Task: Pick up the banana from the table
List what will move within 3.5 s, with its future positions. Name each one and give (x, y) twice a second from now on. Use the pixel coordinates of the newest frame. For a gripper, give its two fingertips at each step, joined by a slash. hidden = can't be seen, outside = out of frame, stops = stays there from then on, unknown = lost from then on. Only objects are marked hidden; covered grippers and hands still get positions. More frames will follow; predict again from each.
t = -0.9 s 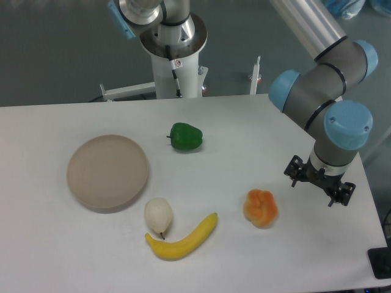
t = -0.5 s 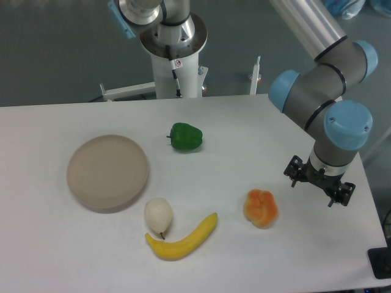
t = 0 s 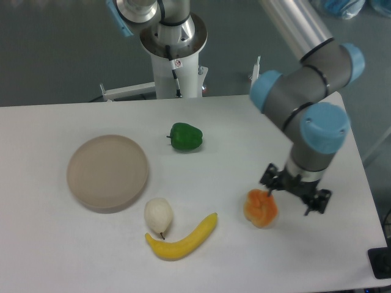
yellow banana: (184, 243) (184, 243) (184, 243) (184, 243) (185, 245) (188, 249) (220, 229) (255, 206)
gripper: (304, 212)/(270, 196) (236, 243)/(203, 226) (221, 243)/(190, 226) (217, 245)/(188, 228) (207, 241)/(194, 234) (205, 236)/(205, 236) (254, 204)/(254, 204) (283, 187)/(283, 187)

